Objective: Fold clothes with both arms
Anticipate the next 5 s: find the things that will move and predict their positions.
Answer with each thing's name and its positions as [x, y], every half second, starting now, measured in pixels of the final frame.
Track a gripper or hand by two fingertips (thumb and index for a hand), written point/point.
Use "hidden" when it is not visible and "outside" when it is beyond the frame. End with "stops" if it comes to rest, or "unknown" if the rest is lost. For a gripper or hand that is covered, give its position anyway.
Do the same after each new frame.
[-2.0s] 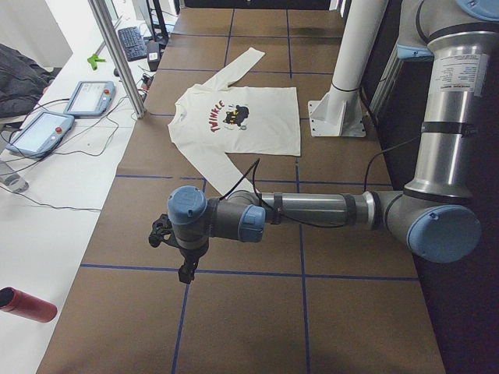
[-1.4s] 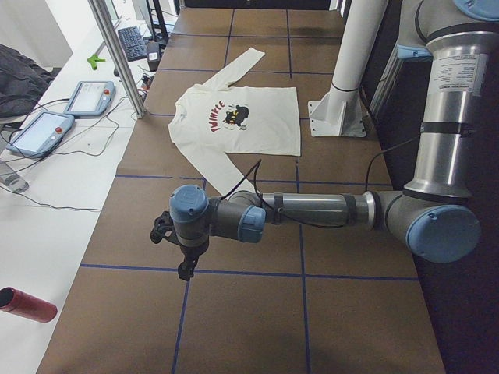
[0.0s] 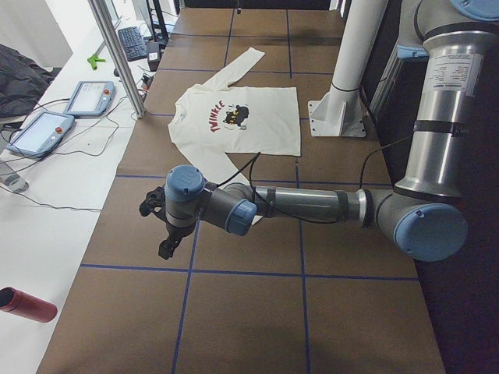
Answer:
robot's right gripper: [239, 14]/[237, 9] [246, 33]/[246, 29] [251, 47]/[252, 43] [252, 49]/[252, 46] [252, 49]/[252, 46] [251, 49]/[252, 46] [252, 49]/[252, 47] [250, 49]/[250, 49] [249, 46]/[249, 46] [238, 41]/[238, 41] [220, 40]/[220, 40]

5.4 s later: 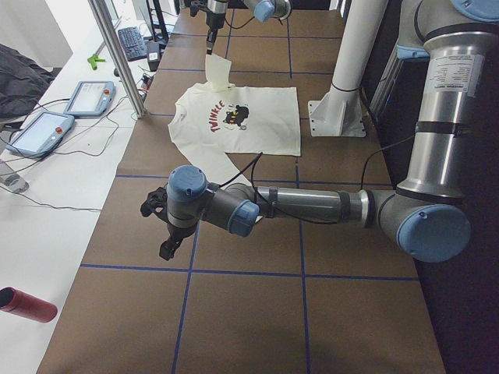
human hand: outside outside outside outside outside outside [42, 90]/[47, 89] [34, 89]/[40, 92] [28, 88]/[34, 93] [20, 87]/[27, 92] [14, 87]/[21, 91]
robot's left gripper: [171, 255]/[189, 232] [171, 256]/[189, 233] [171, 256]/[189, 233] [163, 254]/[182, 232] [146, 219]/[170, 203] [164, 181]/[187, 166] [207, 181]/[227, 168] [232, 196]/[250, 184] [250, 201]/[266, 191] [256, 207]/[272, 198] [259, 212]/[274, 203]
robot's right gripper: [209, 55]/[209, 55] [207, 99]/[207, 99] [209, 116]/[209, 116] [204, 114]/[210, 107] [190, 90]/[200, 80] [188, 59]/[193, 50] [201, 36]/[202, 27] [217, 22]/[215, 15] [224, 16]/[223, 8] stops

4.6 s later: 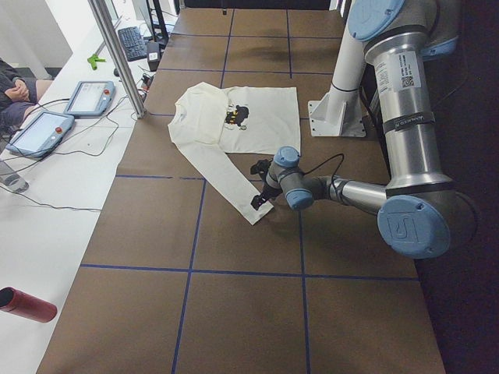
cream long-sleeve shirt: [232, 132] [232, 132] [232, 132] [232, 132] [232, 132] [232, 129] [232, 126] [232, 121] stops
human hand: [18, 87]/[25, 92] [12, 87]/[19, 91] [8, 87]/[15, 90] outside outside outside outside outside outside outside outside
robot's left gripper: [256, 208]/[272, 199] [259, 213]/[275, 204] [262, 212]/[276, 205] [266, 211]/[272, 207] [262, 204]/[263, 203] [225, 185]/[225, 185] [199, 145]/[199, 145] [185, 94]/[185, 94] [197, 70]/[197, 70] [211, 79]/[211, 79] [217, 83]/[217, 83]

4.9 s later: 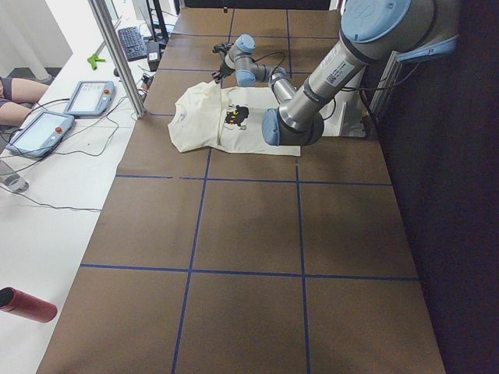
robot's left gripper: [216, 83]/[217, 82] [223, 81]/[223, 81] [224, 78]/[230, 73] [220, 78]/[229, 66] [201, 90]/[213, 80] [175, 112]/[190, 105] [170, 114]/[186, 107] [172, 113]/[189, 106] stops
robot's right gripper: [226, 13]/[225, 6] [226, 13]/[225, 6] [226, 14]/[225, 6] [225, 16]/[224, 10] [221, 31]/[220, 25] [220, 56]/[220, 47] [230, 76]/[228, 68] [231, 87]/[229, 80] [233, 92]/[231, 86] [230, 87]/[230, 86] [229, 81]/[229, 81]

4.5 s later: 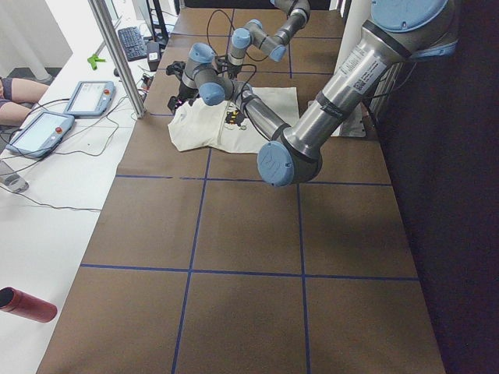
robot's left gripper: [173, 113]/[190, 106] [174, 114]/[190, 107] [175, 116]/[191, 108] [180, 119]/[195, 110] [209, 126]/[219, 113] [240, 137]/[245, 122] [271, 147]/[273, 135] [288, 155]/[290, 145] [295, 158]/[296, 149] [297, 157]/[298, 149] [298, 152]/[298, 152]
robot's right gripper: [230, 87]/[230, 87] [229, 82]/[229, 81] [231, 82]/[231, 77] [228, 78]/[229, 68] [237, 73]/[242, 67] [258, 74]/[264, 69] [270, 72]/[276, 67] stops

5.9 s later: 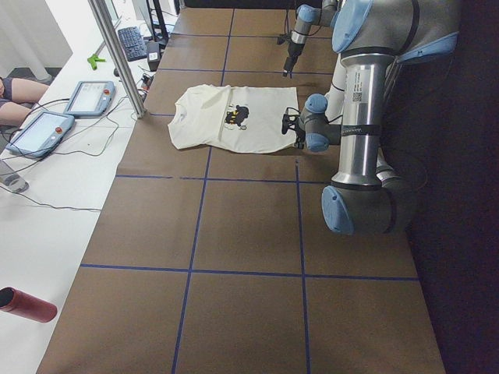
cream long-sleeve shirt: [233, 119] [233, 119] [233, 119] [233, 119] [233, 119] [243, 113] [250, 108] [242, 110] [233, 113] [231, 116] [228, 119]
robot's left gripper: [296, 145]/[296, 145] [293, 143]/[293, 143] [292, 142]/[292, 142] [291, 142]/[291, 142] [291, 142]/[291, 142] [301, 125]/[301, 125] [311, 107]/[311, 107] [283, 105]/[283, 105] [245, 103]/[245, 103] [219, 110]/[219, 110] [206, 125]/[206, 125]
robot's right gripper: [285, 77]/[290, 72] [293, 84]/[296, 80] [293, 89]/[296, 85] [293, 90]/[294, 88] [293, 88]/[293, 88] [298, 67]/[298, 67] [299, 47]/[300, 47] [282, 42]/[282, 42] [252, 40]/[252, 40] [236, 54]/[236, 53] [223, 68]/[224, 68]

